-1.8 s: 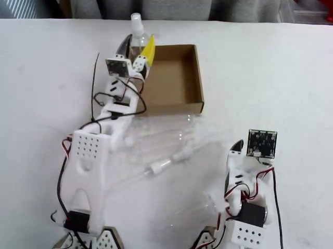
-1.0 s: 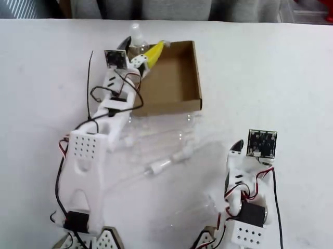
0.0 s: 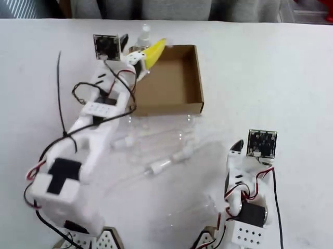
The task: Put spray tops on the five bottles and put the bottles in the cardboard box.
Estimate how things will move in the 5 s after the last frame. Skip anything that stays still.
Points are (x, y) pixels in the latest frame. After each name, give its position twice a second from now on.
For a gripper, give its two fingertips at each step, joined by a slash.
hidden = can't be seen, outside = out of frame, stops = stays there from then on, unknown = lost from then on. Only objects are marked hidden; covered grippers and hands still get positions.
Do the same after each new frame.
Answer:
clear plastic bottle: (112, 122) (112, 122) (112, 122) (112, 122) (112, 122) (112, 122) (112, 123) (115, 124) (115, 125) (95, 126) (34, 126)
left gripper: (127, 34)/(165, 38) (105, 67)/(141, 70) (83, 100)/(117, 102) (72, 120)/(99, 125) (83, 113)/(97, 133) (105, 106)/(113, 130) (118, 106)/(123, 130) (118, 111)/(125, 140) (115, 115)/(121, 146) (91, 118)/(100, 147) (37, 120)/(58, 146)

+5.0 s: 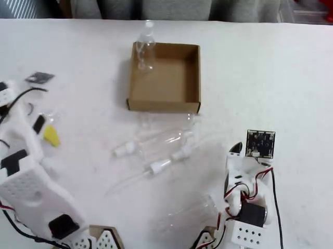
clear plastic bottle: (34, 126) (3, 148) (3, 147) (6, 147) (9, 148) (13, 148) (23, 150) (28, 149) stops
left gripper: (37, 120)/(58, 146) (0, 136)/(16, 150) (0, 136)/(16, 142) (0, 137)/(16, 139) (0, 139)/(16, 136) (0, 141)/(17, 133) (3, 145)/(25, 141) (9, 142)/(33, 135) (14, 140)/(36, 133) (15, 141)/(38, 136) (14, 143)/(35, 141)

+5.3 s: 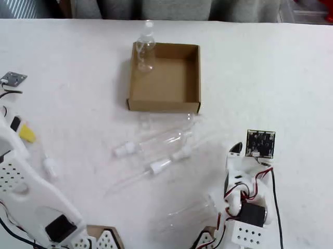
clear plastic bottle: (28, 147) (6, 150) hidden hidden hidden hidden hidden hidden hidden (74, 141) (79, 160)
white spray top with tube: (46, 157) (46, 157) (46, 157) (46, 157) (46, 157) (46, 157) (46, 157) (97, 142) (161, 124) (212, 110) hidden
left gripper: (14, 143)/(34, 141) (0, 148)/(14, 145) outside outside outside outside outside outside outside (63, 126)/(89, 129) (70, 145)/(96, 148)
right gripper: (241, 142)/(242, 144) (233, 137)/(235, 139) (180, 130)/(187, 127) (116, 152)/(123, 145) (59, 174)/(64, 157) (45, 176)/(51, 160) (45, 172)/(54, 163) (99, 161)/(109, 153) (165, 148)/(176, 140) (231, 144)/(243, 136) (269, 161)/(280, 155)

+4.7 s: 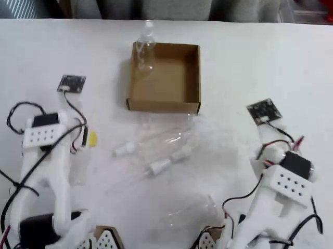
left gripper: (69, 141)/(95, 144) (71, 147)/(96, 150) stops
right gripper: (259, 155)/(271, 148) (276, 166)/(286, 159) (289, 172)/(301, 166) (287, 183)/(300, 179) (285, 174)/(298, 172) (294, 158)/(306, 157) (285, 145)/(298, 144) (289, 145)/(301, 145) (288, 151)/(300, 155) (283, 149)/(295, 154) (278, 148)/(289, 154)

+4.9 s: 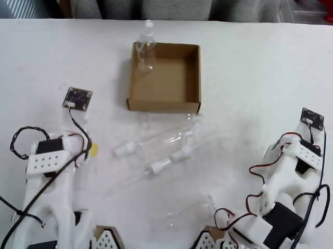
clear plastic bottle: (79, 162) (79, 162) (79, 161) (87, 143) (124, 122) (144, 133) (146, 138) stops
white spray top with tube: hidden hidden hidden hidden (292, 104) (249, 75) (188, 55) (159, 57) (154, 72) (154, 72) (152, 79)
left gripper: (71, 147)/(96, 153) (71, 147)/(96, 153) (71, 146)/(96, 151) (78, 126)/(104, 128) (117, 103)/(145, 106) (143, 111)/(169, 119) (146, 114)/(172, 126) (146, 115)/(172, 128) stops
right gripper: (277, 148)/(289, 154) (279, 149)/(290, 154) (283, 144)/(294, 148) (280, 126)/(292, 128) (282, 104)/(301, 106) (242, 61)/(261, 65) (178, 36)/(201, 37) (147, 39)/(171, 36) (141, 54)/(165, 50) (142, 55)/(165, 51) (141, 63)/(162, 59)

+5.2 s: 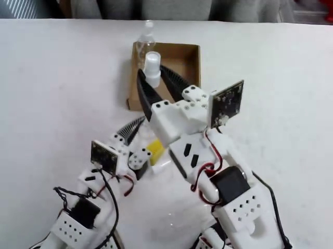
clear plastic bottle: (146, 139) (146, 139) (146, 139) (146, 139) (146, 139) (146, 139) (146, 139) (146, 139) (145, 139) (138, 132) (122, 107)
white spray top with tube: (151, 82) (153, 100) (152, 110) (151, 118) (154, 119) (154, 119) (153, 120) (153, 120) (150, 120) (138, 113) (110, 95)
left gripper: (146, 116)/(172, 129) (145, 117)/(172, 129) (145, 117)/(171, 129) (145, 117)/(171, 129) (145, 117)/(171, 128) (145, 117)/(172, 127) (145, 117)/(171, 128) (145, 117)/(171, 128) (144, 118)/(170, 129) (130, 110)/(161, 118) (98, 96)/(139, 91)
right gripper: (140, 68)/(160, 65) (144, 89)/(162, 85) (143, 101)/(161, 97) (142, 111)/(160, 107) (144, 112)/(165, 105) (147, 109)/(173, 97) (159, 104)/(174, 98) (170, 100)/(174, 100) (162, 104)/(166, 103) (202, 117)/(206, 116) (217, 133)/(221, 132)

